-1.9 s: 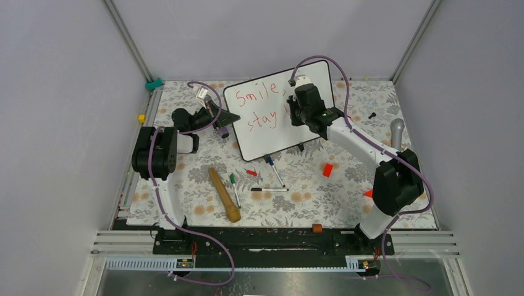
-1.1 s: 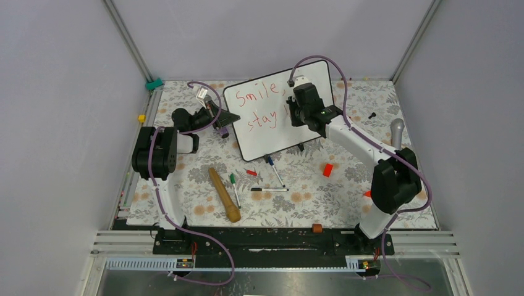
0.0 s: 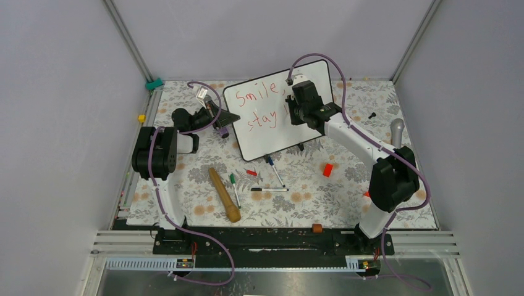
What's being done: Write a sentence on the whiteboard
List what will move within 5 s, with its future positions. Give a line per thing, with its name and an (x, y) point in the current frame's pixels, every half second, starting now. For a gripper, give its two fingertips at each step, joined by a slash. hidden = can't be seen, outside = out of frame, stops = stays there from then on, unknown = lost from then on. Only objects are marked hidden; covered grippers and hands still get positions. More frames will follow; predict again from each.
red marker: (287, 101) (287, 101) (287, 101) (287, 99) (287, 97) (287, 97) (287, 97) (288, 97) (314, 90) (339, 83) (342, 79)
robot's right gripper: (292, 117)/(294, 116) (292, 117)/(294, 116) (292, 116)/(294, 116) (292, 115)/(294, 114) (291, 111)/(293, 110) (291, 111)/(293, 110) (292, 112)/(294, 111) (295, 111)/(297, 111) (297, 117)/(299, 117) (333, 88)/(335, 88) (348, 85)/(349, 86)

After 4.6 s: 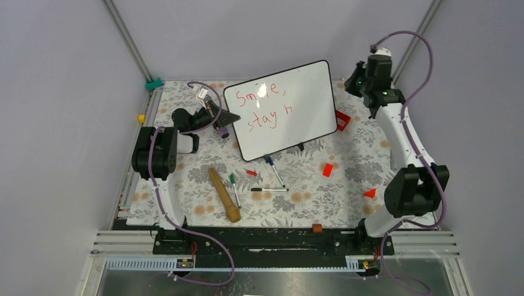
red marker: (345, 81) (341, 78) (336, 76) hidden hidden hidden hidden (323, 120) (318, 124) (315, 112) (309, 105)
robot's right gripper: (345, 84)/(348, 84) (347, 83)/(347, 84) (333, 75)/(333, 77) (322, 89)/(322, 91) (329, 101)/(329, 103) (344, 100)/(345, 101) (365, 95)/(366, 97) (331, 113)/(333, 113) (318, 127)/(320, 126) (318, 112)/(320, 112) (308, 117)/(310, 116)

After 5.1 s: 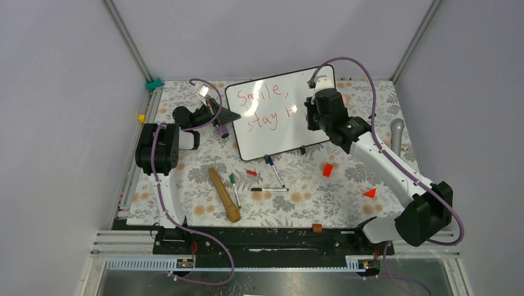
red marker: (306, 105) (304, 102) (299, 99) (296, 99) (295, 98) (294, 96) (294, 97) (294, 99) (295, 100) (294, 98) (293, 96)

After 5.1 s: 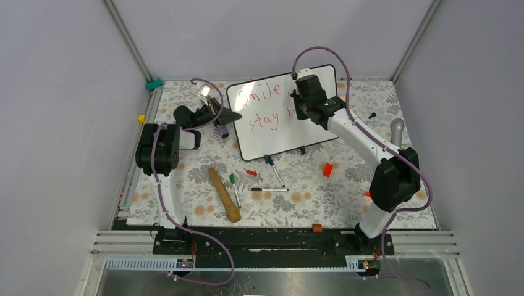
red marker: (293, 96) (296, 95) (298, 94) (300, 93) (302, 103) (303, 104) (302, 99) (301, 94) stops
robot's right gripper: (300, 111)/(302, 111) (309, 107)/(311, 106) (307, 111)/(309, 111) (306, 110)/(308, 110) (308, 121)/(310, 121) (309, 123)/(311, 123) (307, 111)/(309, 110) stops

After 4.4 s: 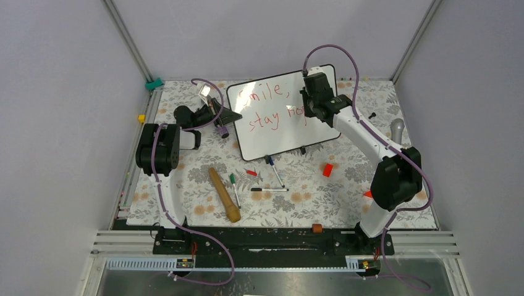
red marker: (301, 92) (301, 94) (302, 96) (308, 95) (312, 93) stops

